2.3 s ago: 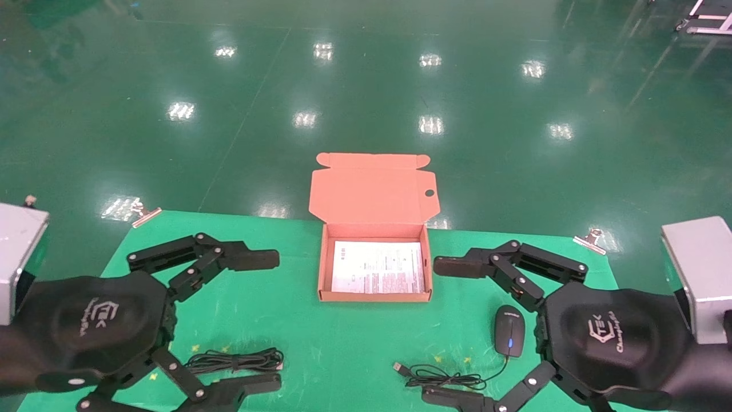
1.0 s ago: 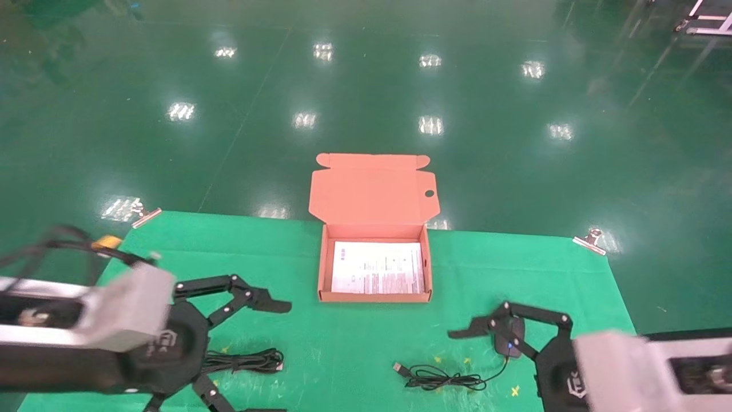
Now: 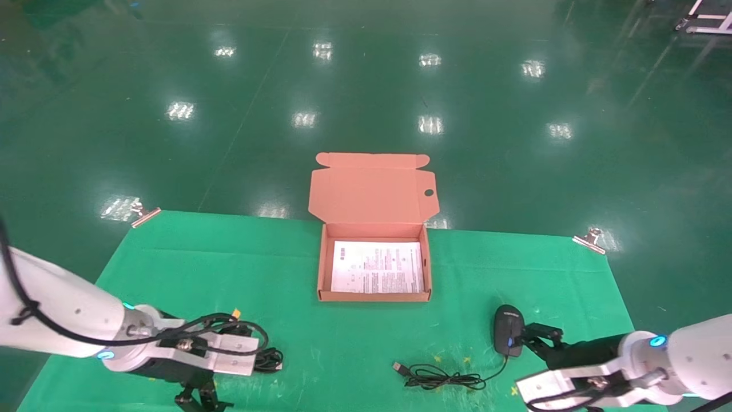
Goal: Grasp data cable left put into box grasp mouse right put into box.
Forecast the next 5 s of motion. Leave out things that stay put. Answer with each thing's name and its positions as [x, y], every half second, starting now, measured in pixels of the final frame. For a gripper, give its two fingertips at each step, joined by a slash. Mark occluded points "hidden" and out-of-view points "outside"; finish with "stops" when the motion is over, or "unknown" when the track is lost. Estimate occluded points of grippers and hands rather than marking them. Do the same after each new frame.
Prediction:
black bundled data cable: [237, 360] [237, 360] [237, 360] [237, 360] [237, 359] [237, 358] [238, 356] [244, 295] [266, 195] [283, 134] [275, 135]
black wired mouse: [509, 331] [509, 331] [509, 331] [509, 331] [509, 331] [509, 331] [509, 331] [513, 307] [464, 224] [410, 174] [387, 182]
robot's left gripper: [227, 402]/[242, 350] [230, 397]/[236, 349] [229, 392]/[231, 347] [222, 385]/[225, 341] [224, 382]/[226, 344] [227, 375]/[228, 353] [228, 367]/[229, 359] [233, 309]/[233, 304] [258, 205]/[258, 200] [273, 140]/[272, 134] [265, 145]/[265, 139]
robot's right gripper: outside/[512, 360] [503, 411]/[489, 360] [479, 407]/[467, 359] [469, 405]/[457, 358] [468, 402]/[457, 361] [463, 394]/[457, 369] [460, 384]/[458, 376] [484, 318]/[483, 314] [461, 178]/[462, 175] [394, 109]/[394, 105] [372, 115]/[373, 111]

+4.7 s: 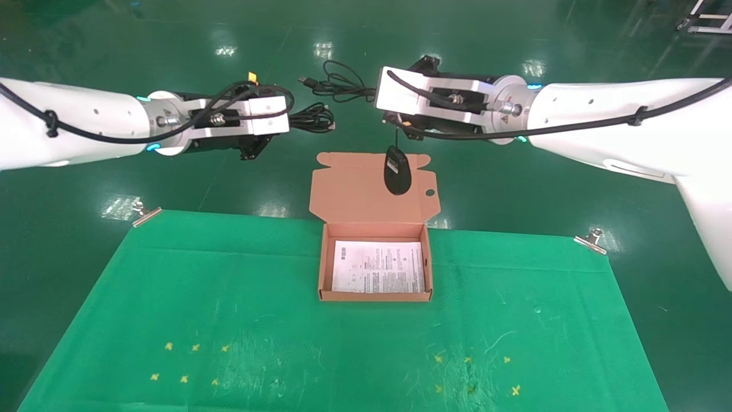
black bundled data cable: [287, 119] [268, 145] [237, 180] [223, 196] [225, 196] [228, 197] [288, 219] [349, 242] [369, 248] [370, 254] [369, 257]
black wired mouse: [397, 171] [380, 190] [372, 234] [356, 267] [361, 278] stops
robot's left gripper: [273, 134]/[273, 129] [255, 159]/[255, 154] [222, 194]/[222, 189] [210, 206]/[210, 201] [209, 207]/[209, 202] [220, 209]/[220, 204] [284, 223]/[284, 218] [344, 246]/[344, 242] [361, 253]/[362, 249] [359, 245]/[359, 237] [345, 176]/[342, 152]
robot's right gripper: [381, 103]/[382, 99] [367, 134]/[368, 130] [353, 185]/[354, 181] [342, 214]/[343, 211] [369, 237]/[370, 234] [379, 249]/[380, 245] [413, 241]/[419, 229] [466, 228]/[480, 198] [483, 234]/[501, 194] [483, 230]/[502, 188] [485, 180]/[505, 134]

